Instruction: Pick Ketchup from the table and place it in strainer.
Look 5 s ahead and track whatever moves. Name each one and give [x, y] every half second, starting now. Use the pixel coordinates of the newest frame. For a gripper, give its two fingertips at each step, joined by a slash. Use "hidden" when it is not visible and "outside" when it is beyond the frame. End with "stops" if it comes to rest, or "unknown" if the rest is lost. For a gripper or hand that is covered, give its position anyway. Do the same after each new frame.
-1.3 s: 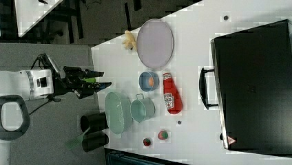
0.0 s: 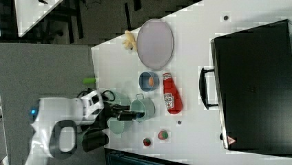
red ketchup bottle: [172, 95] [172, 95] [172, 95] [169, 94] [162, 93] [156, 91] [129, 87] [107, 92] [100, 105] [97, 115] [108, 114]
black robot gripper: [144, 115]/[132, 108] [155, 104]/[142, 104] [167, 99]/[156, 98] [172, 96]/[162, 95] [167, 95]/[158, 95] [162, 95]/[154, 94] [136, 91]/[127, 91] [113, 97]/[105, 96] [105, 109]/[98, 109] [100, 118]/[93, 118] [102, 111]/[93, 110]

